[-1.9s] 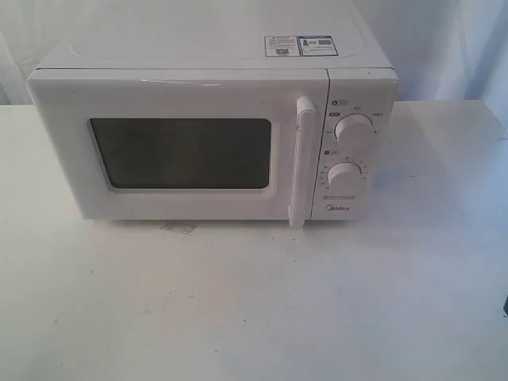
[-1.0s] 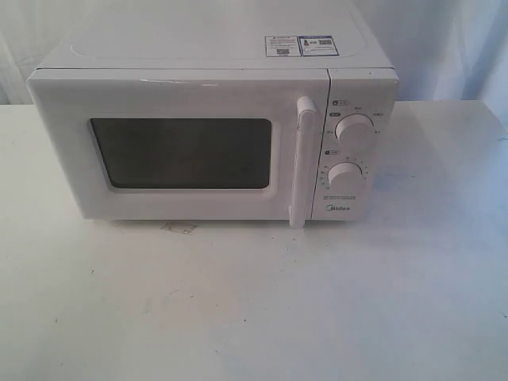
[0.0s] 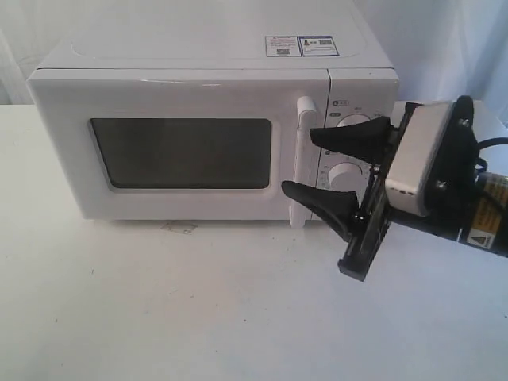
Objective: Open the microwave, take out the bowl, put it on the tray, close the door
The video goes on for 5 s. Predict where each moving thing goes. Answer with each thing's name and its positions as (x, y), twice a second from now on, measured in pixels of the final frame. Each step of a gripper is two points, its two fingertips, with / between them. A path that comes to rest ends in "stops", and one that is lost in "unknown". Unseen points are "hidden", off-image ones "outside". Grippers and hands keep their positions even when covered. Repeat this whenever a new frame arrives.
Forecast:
white microwave door: (183, 148) (183, 148) (182, 148) (182, 148) (181, 148) (180, 147) (179, 147) (178, 147) (178, 147) (179, 148) (172, 169)
right gripper: (283, 187)/(311, 135) (296, 164)/(328, 125) (287, 157)/(320, 124) (279, 149)/(312, 124) (270, 142)/(305, 123) (273, 137)/(303, 123) (277, 132)/(300, 123) (279, 128)/(298, 123) (279, 129)/(297, 125) (279, 129)/(297, 125) (245, 177)/(257, 167)

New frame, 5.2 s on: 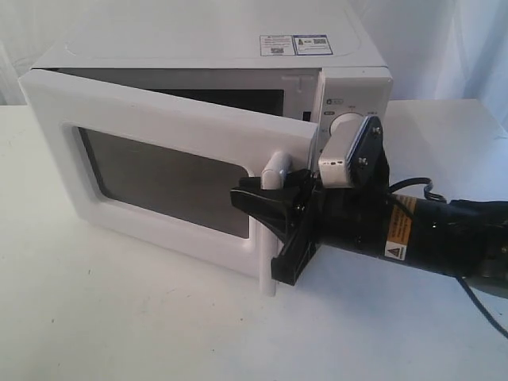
white microwave door: (170, 177) (170, 179) (165, 187) (158, 196) (157, 198) (142, 213) (104, 231) (54, 234) (45, 234) stops
right gripper: (232, 197)/(240, 184) (226, 216)/(242, 192) (240, 251)/(268, 206) (287, 224)/(309, 188) (308, 154)/(312, 149) (247, 185)/(252, 180) (177, 224)/(182, 218) (147, 222)/(152, 216) (156, 185)/(163, 174) (165, 165)/(174, 142) (169, 161)/(177, 137)

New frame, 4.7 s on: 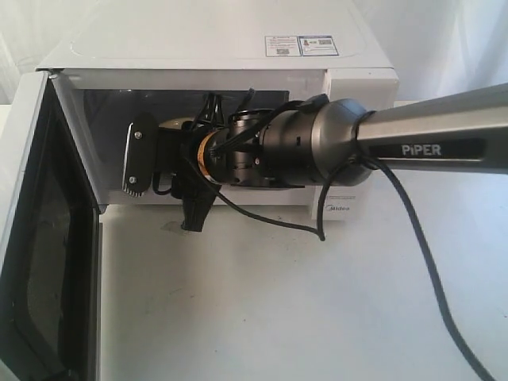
beige bowl: (188, 147) (190, 145) (192, 144) (192, 129) hidden hidden hidden (367, 268) (368, 282) (369, 294) (369, 294)
right gripper: (167, 163)/(176, 133) (170, 159)/(177, 140) (174, 155)/(178, 146) (171, 144)/(174, 137) (180, 164)/(185, 158) (222, 202)/(227, 196) (275, 238)/(280, 232) (327, 274)/(333, 268) (326, 287)/(332, 282) (322, 299)/(332, 290) (305, 305)/(336, 280)

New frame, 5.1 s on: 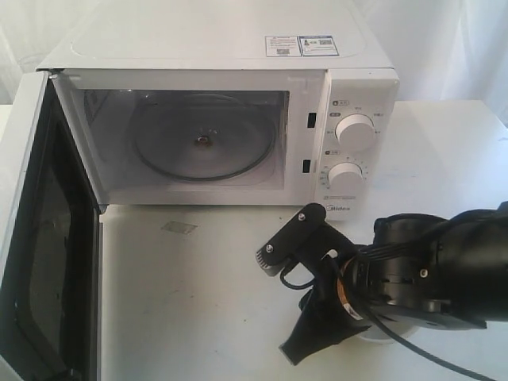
white microwave door: (44, 234) (44, 234) (44, 234) (44, 234) (51, 238) (48, 237) (45, 235) (53, 238) (101, 217) (149, 195) (176, 181)
right gripper: (302, 306)/(337, 278) (261, 280)/(281, 262) (220, 253)/(225, 246) (221, 325)/(225, 317) (225, 365)/(232, 354) (226, 368)/(233, 356) (226, 368)/(233, 356) (226, 368)/(233, 356) outside outside outside

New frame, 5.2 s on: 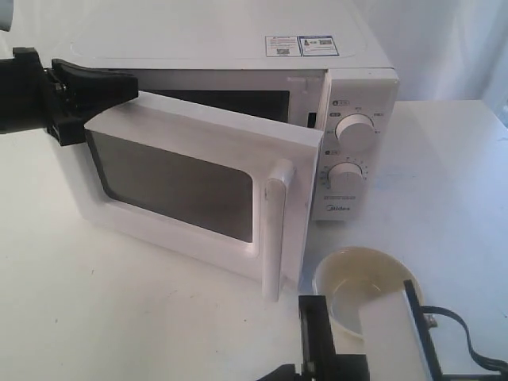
white microwave door: (177, 179) (174, 185) (185, 154) (185, 155) (185, 155) (185, 154) (184, 151) (183, 149) stops
right gripper: outside outside (183, 317)/(188, 299) (137, 243)/(144, 232) (188, 183)/(195, 178) (224, 135)/(232, 132) (241, 116)/(249, 114) (238, 109)/(246, 107) (239, 107)/(247, 105) (243, 109)/(252, 108) (255, 110)/(262, 107)
left gripper: (137, 90)/(135, 80) (143, 142)/(144, 131) (145, 101)/(144, 90) (145, 118)/(145, 106) (125, 154)/(124, 138) (115, 167)/(113, 151) (115, 166)/(113, 149) stops

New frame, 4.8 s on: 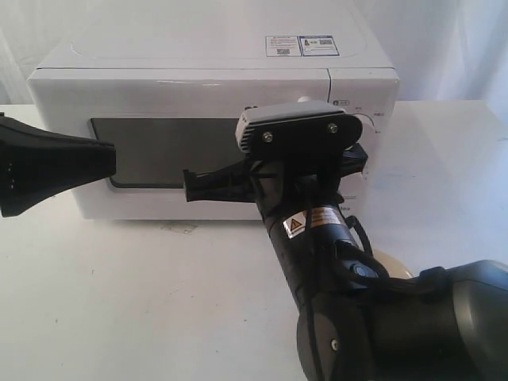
right gripper: (247, 110)/(255, 109) (266, 109)/(274, 104) (394, 141)/(401, 130) outside outside outside outside outside outside outside outside

